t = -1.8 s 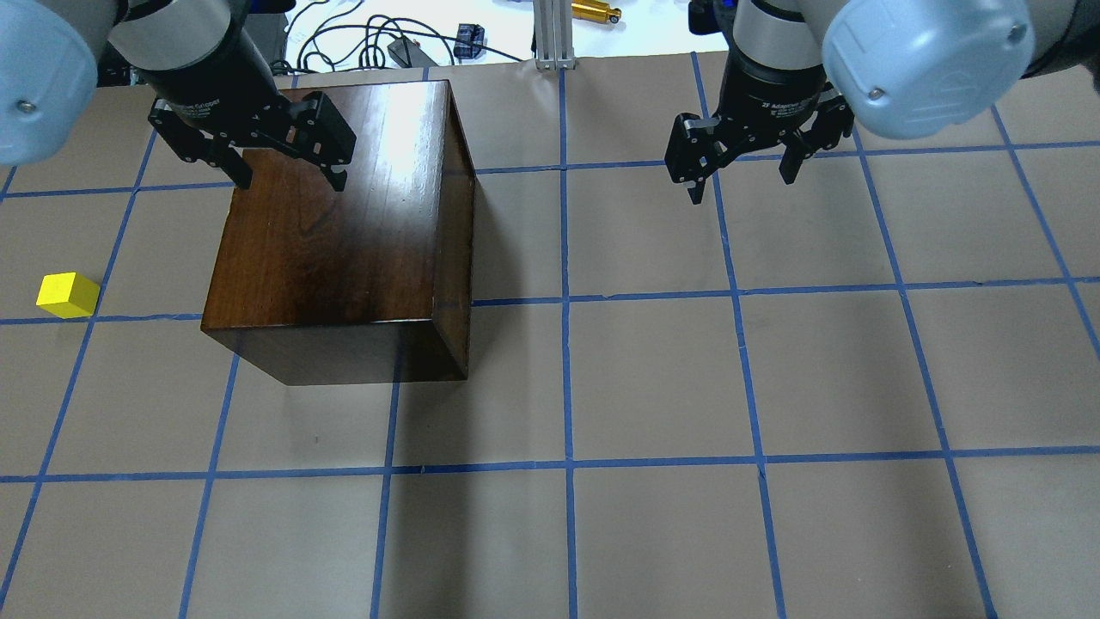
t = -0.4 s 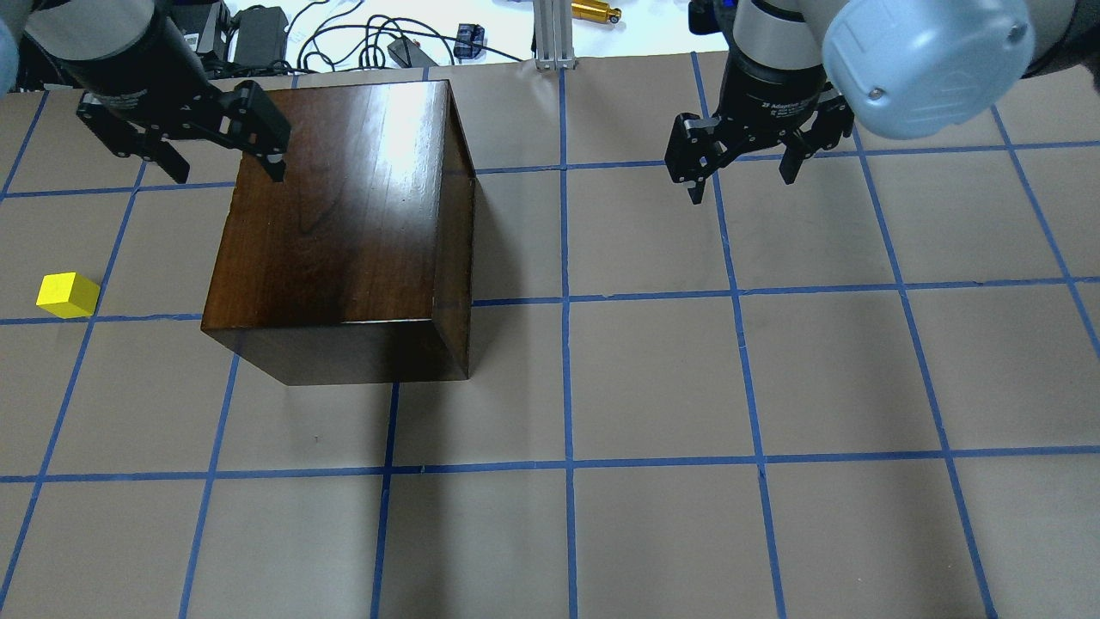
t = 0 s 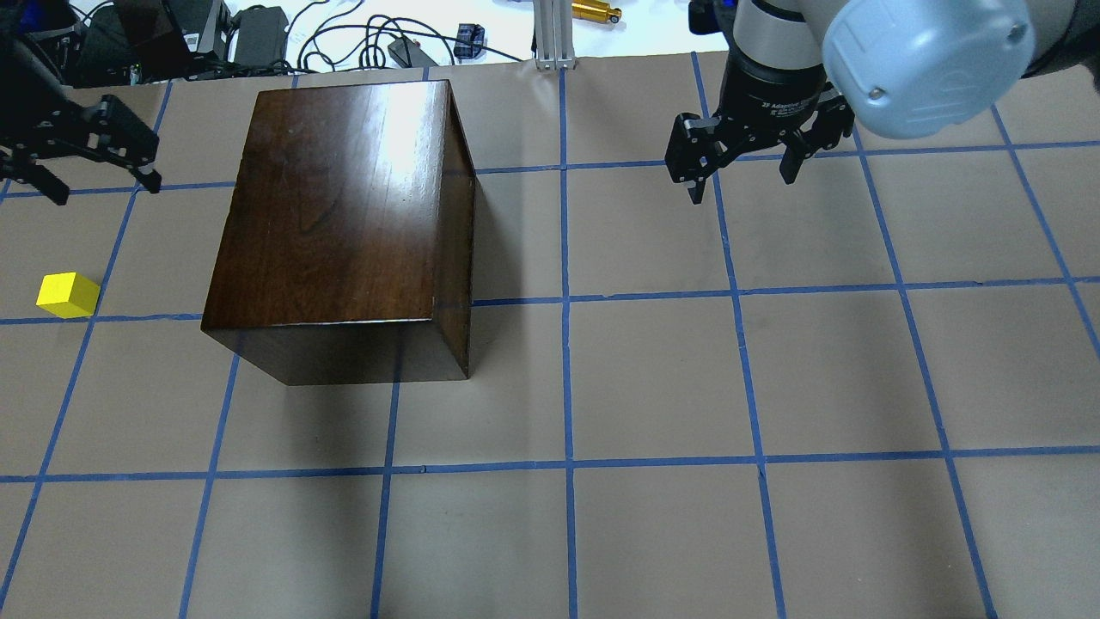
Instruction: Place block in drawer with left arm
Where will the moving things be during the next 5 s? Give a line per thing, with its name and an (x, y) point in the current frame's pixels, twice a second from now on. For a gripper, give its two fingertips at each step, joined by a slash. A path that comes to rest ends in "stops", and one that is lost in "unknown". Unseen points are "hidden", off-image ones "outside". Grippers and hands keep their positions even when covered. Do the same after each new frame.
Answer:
wooden drawer: hidden hidden hidden hidden hidden hidden (299, 229) (277, 231) (245, 234) (223, 236) (210, 238)
robot's left gripper: (71, 197)/(157, 187) (23, 211)/(97, 208) (91, 241)/(150, 234) (161, 253)/(209, 233) (187, 258)/(232, 236) (202, 264)/(245, 242) (206, 260)/(249, 243) (177, 265)/(219, 247) (138, 274)/(179, 256) (114, 280)/(154, 262) (90, 281)/(132, 262)

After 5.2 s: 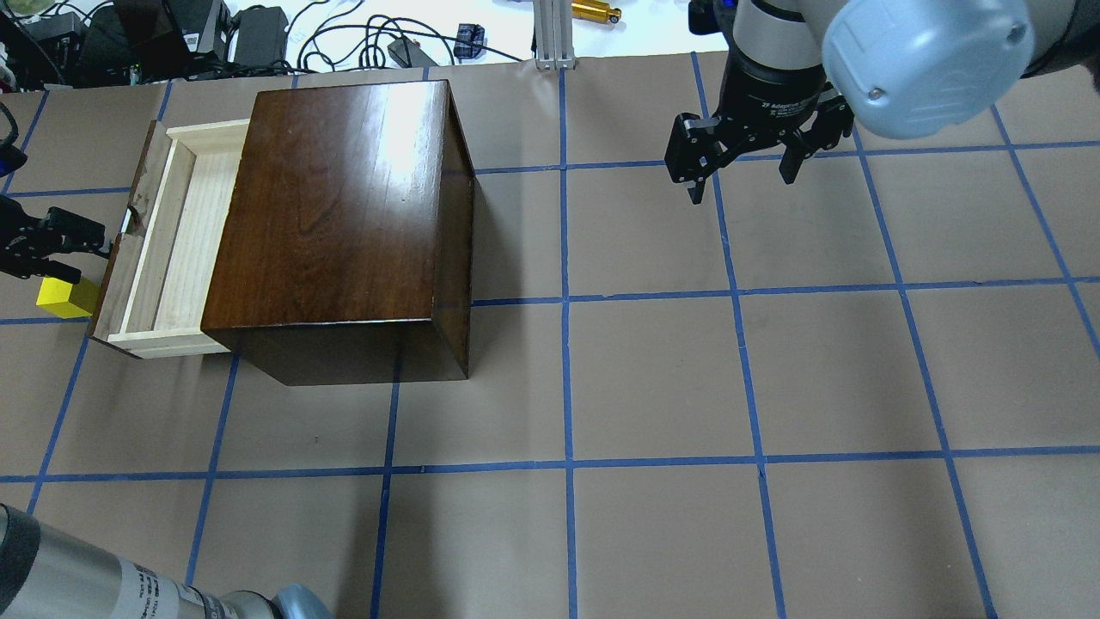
robot's left gripper: (72, 274)/(117, 256) outside/(53, 243) outside/(13, 251) (96, 222)/(177, 209) (213, 203)/(300, 196) (229, 199)/(316, 194) (163, 189)/(247, 190) (27, 207)/(89, 228) outside (5, 240)/outside (34, 266)/(19, 320)

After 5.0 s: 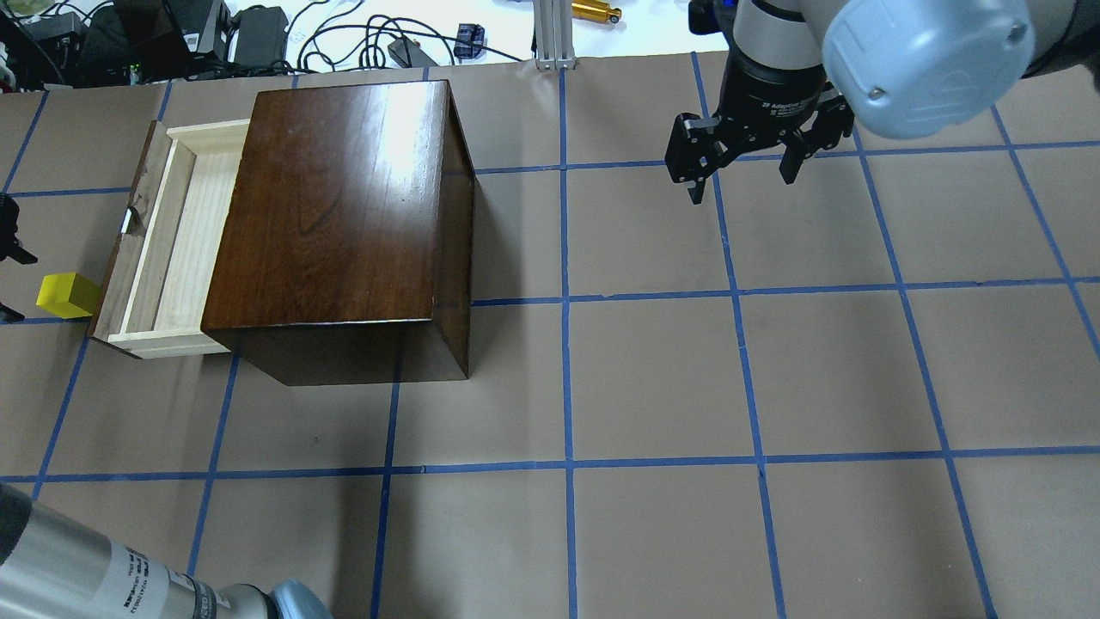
yellow block: (67, 294) (67, 294) (68, 294) (70, 294) (72, 293) (71, 292) (45, 276) (17, 223) (106, 178) (182, 212) (199, 229)
robot's left gripper: (32, 264)/(17, 318) (56, 276)/(43, 327) (73, 278)/(62, 328) (80, 281)/(69, 331) (85, 291)/(79, 321) (83, 289)/(77, 318) (48, 266)/(41, 297) (20, 218)/(12, 254) (129, 178)/(121, 214) (201, 215)/(192, 247) (218, 230)/(210, 262)

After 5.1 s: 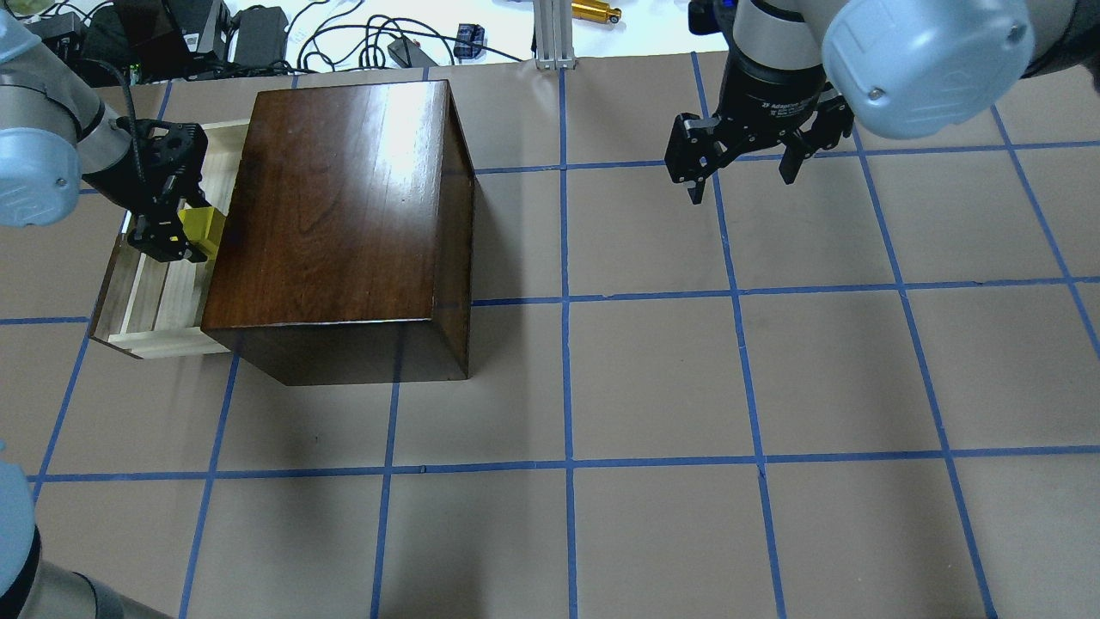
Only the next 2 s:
robot's left gripper: (215, 225)/(206, 260) (164, 184)/(150, 244) (95, 197)/(105, 258) (170, 188)/(225, 234) (215, 205)/(303, 214)

